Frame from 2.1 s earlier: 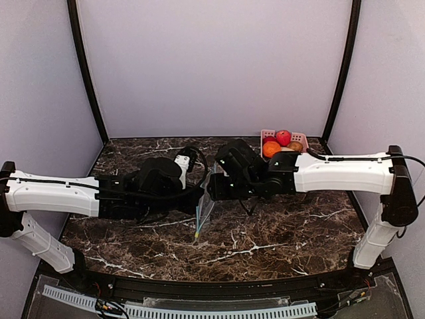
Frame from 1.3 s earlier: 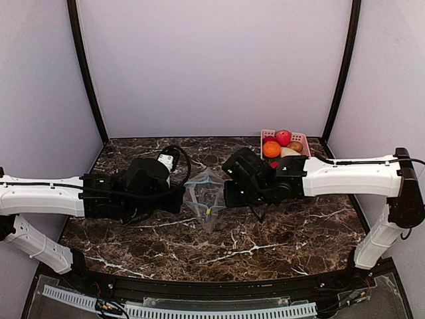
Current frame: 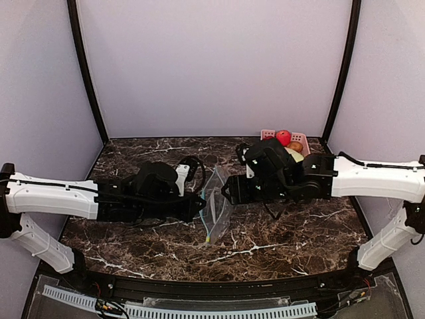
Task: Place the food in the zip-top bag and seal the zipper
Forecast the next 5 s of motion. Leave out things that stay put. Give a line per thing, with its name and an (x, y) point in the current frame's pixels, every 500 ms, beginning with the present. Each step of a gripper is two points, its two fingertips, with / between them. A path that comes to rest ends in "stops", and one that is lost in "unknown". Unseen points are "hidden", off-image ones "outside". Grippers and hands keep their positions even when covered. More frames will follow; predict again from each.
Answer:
clear zip-top bag with blue zipper: (216, 205) (203, 189) (184, 184) (187, 197) (190, 202) (190, 203) (190, 201) (194, 196) (198, 193) (197, 194) (197, 197)
white radish with green leaves: (296, 160) hidden (296, 160) (296, 160) (296, 160) (297, 157) (300, 144) (283, 161) (255, 192) (247, 199) (243, 201)
pinkish-red apple: (283, 138) (283, 138) (283, 138) (283, 138) (283, 138) (282, 136) (278, 126) hidden (279, 150) stops
orange: hidden (271, 149) (271, 149) (271, 149) (271, 149) (272, 149) (276, 150) hidden (296, 153) (296, 154) hidden
left gripper: (205, 203)/(205, 204) (193, 188)/(193, 190) (175, 178)/(175, 180) (187, 190)/(187, 191) (195, 198)/(195, 199) (196, 198)/(196, 200) (197, 197)/(197, 198) (202, 192)/(202, 193) (206, 187)/(206, 188) (207, 189)/(207, 190) (208, 190)/(208, 192)
right gripper: (222, 189)/(222, 191) (256, 162)/(256, 164) (280, 151)/(282, 155) (285, 154)/(291, 157) (285, 157)/(295, 159) (289, 157)/(298, 154) (295, 146)/(302, 139) (280, 164)/(286, 155) (254, 197)/(262, 187) (244, 204)/(252, 194) (237, 204)/(245, 193)

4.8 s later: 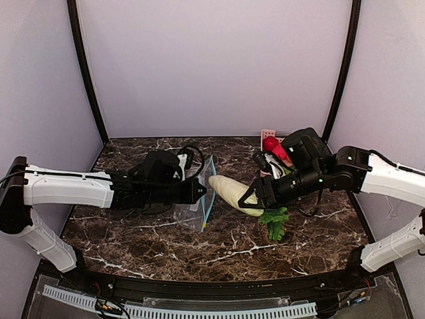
clear zip-top bag with blue zipper: (196, 196) (199, 199) (204, 204) (202, 201) (207, 210) (211, 210) (208, 212) (204, 214) (200, 219) stops
white radish with green leaves: (244, 200) (239, 202) (234, 200) (230, 204) (228, 212) (228, 218) (224, 222) (218, 227) (217, 231) (214, 230) (213, 229)
left gripper: (207, 190)/(207, 191) (211, 191)/(211, 193) (216, 193)/(216, 194) (221, 190)/(221, 191) (218, 192)/(218, 193) (218, 196)/(218, 197) (218, 199)/(218, 201) (217, 204)/(217, 205) (217, 207)/(217, 208) (217, 209)/(217, 211) (216, 211)/(216, 213)
right gripper: (240, 204)/(248, 193) (232, 204)/(240, 193) (224, 200)/(230, 190) (217, 204)/(225, 196) (218, 198)/(223, 197) (229, 204)/(232, 202) (224, 217)/(227, 214) (215, 221)/(220, 218) (211, 225)/(217, 221) (208, 229)/(214, 225) (207, 232)/(213, 227)

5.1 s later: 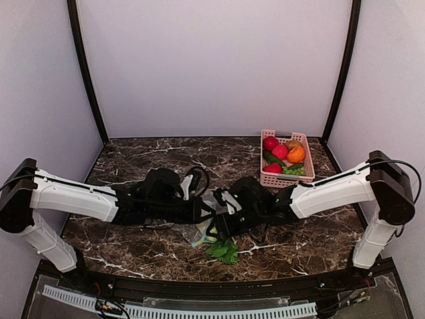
clear zip-top bag with blue zipper: (198, 219) (198, 216) (197, 216) (197, 216) (197, 216) (197, 216) (200, 214) (206, 214) (208, 216) (211, 218) (212, 220)
white radish with green leaves: (212, 228) (213, 224) (213, 224) (213, 224) (213, 224) (214, 224) (217, 221) (220, 218) (222, 221) (222, 224) (222, 226)
left gripper: (215, 212)/(215, 214) (204, 217)/(204, 218) (181, 227)/(181, 228) (180, 228)/(180, 230) (183, 228)/(183, 229) (185, 228)/(185, 229) (190, 228)/(190, 230) (196, 231)/(196, 232) (200, 233)/(200, 235) stops
right gripper: (207, 233)/(212, 228) (210, 229)/(213, 227) (211, 229)/(213, 227) (211, 229)/(213, 227) (211, 229)/(213, 227) (211, 228)/(213, 226) (212, 223)/(215, 220) (218, 217)/(220, 215) (222, 218)/(224, 215) (227, 222)/(229, 220) (232, 230)/(234, 228)

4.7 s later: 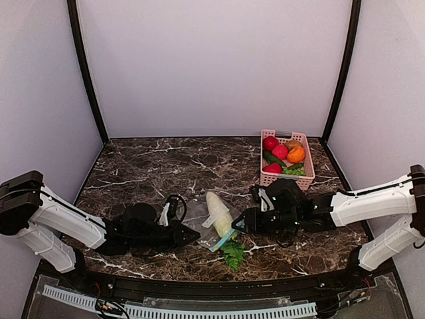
clear zip-top bag with blue zipper: (212, 220) (212, 220) (209, 221) (201, 222) (197, 223) (197, 223) (197, 223) (200, 215) (218, 210) (229, 208) (230, 208)
white radish with green leaves: (222, 225) (222, 226) (213, 226) (202, 226) (200, 226) (201, 226) (201, 226) (206, 222) (229, 218) (240, 217) (241, 217)
left gripper: (201, 235)/(201, 236) (199, 235)/(199, 236) (198, 236)/(198, 237) (196, 238)/(196, 239) (193, 239)/(193, 240) (189, 239)/(189, 240) (187, 240)/(187, 242) (195, 231)/(195, 232) (207, 223)/(207, 225) (215, 222)/(215, 224) (217, 223)/(217, 224)
right gripper: (232, 225)/(233, 224) (233, 234)/(234, 231) (224, 234)/(225, 232) (213, 232)/(214, 230) (216, 230)/(217, 228) (220, 225)/(222, 223) (205, 225)/(207, 223) (208, 212)/(209, 211) (220, 199)/(221, 198) (226, 193)/(227, 192) (227, 193)/(228, 191)

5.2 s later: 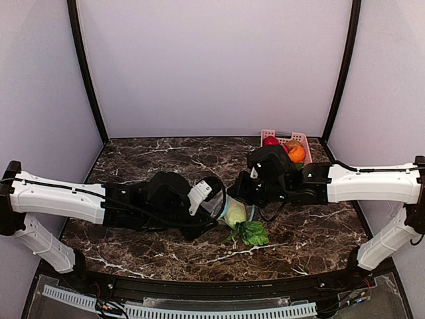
clear zip-top bag with blue zipper: (230, 208) (232, 208) (234, 208) (234, 207) (236, 206) (236, 207) (236, 207) (235, 202) (229, 200) (217, 208) (203, 219)
white radish with green leaves: (241, 217) (244, 218) (247, 217) (251, 212) (250, 214) (249, 215) (248, 215) (244, 205) (236, 200) (221, 207) (203, 218)
left gripper: (218, 221)/(218, 223) (218, 219)/(218, 221) (220, 218)/(220, 219) (220, 215)/(220, 216) (220, 213)/(220, 214) (220, 213)/(220, 214) (220, 213)/(220, 215) (222, 217)/(222, 218) (223, 219)/(223, 221) (225, 216)/(225, 218) (227, 211)/(227, 212)
right gripper: (228, 192)/(228, 191) (229, 192)/(230, 191) (231, 193)/(232, 192) (242, 197)/(244, 195) (255, 216)/(257, 213) (248, 221)/(249, 219) (249, 223)/(250, 221) (251, 209)/(252, 207) (247, 200)/(247, 198) (238, 199)/(238, 197) (227, 201)/(228, 199)

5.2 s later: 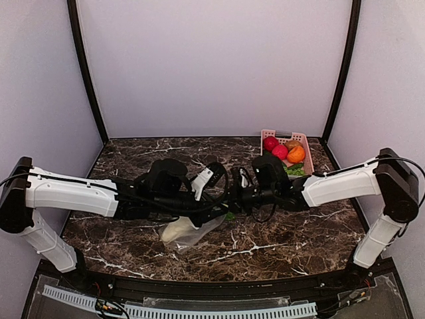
clear zip-top bag with blue zipper: (196, 224) (227, 210) (245, 202) (238, 205) (226, 213) (215, 216) (209, 213) (207, 214) (203, 220) (200, 227) (199, 235)
white radish with green leaves: (194, 223) (234, 197) (257, 193) (251, 201) (240, 204) (230, 208) (224, 210) (222, 212) (220, 217) (219, 223) (220, 233)
left gripper: (228, 209)/(228, 210) (241, 199)/(241, 200) (244, 208)/(244, 209) (241, 218)/(241, 220) (241, 219)/(241, 220) (235, 221)/(235, 222) (225, 223)/(225, 225) (220, 223)/(220, 225) (211, 222)/(211, 223) (203, 218)/(203, 219) (199, 205)/(199, 206)
right gripper: (222, 201)/(223, 199) (242, 187)/(243, 185) (260, 193)/(261, 191) (256, 203)/(256, 201) (243, 205)/(244, 203) (237, 206)/(238, 204) (239, 212)/(240, 209) (234, 221)/(236, 219) (234, 227)/(236, 224) (235, 233)/(236, 231) (239, 247)/(240, 245)

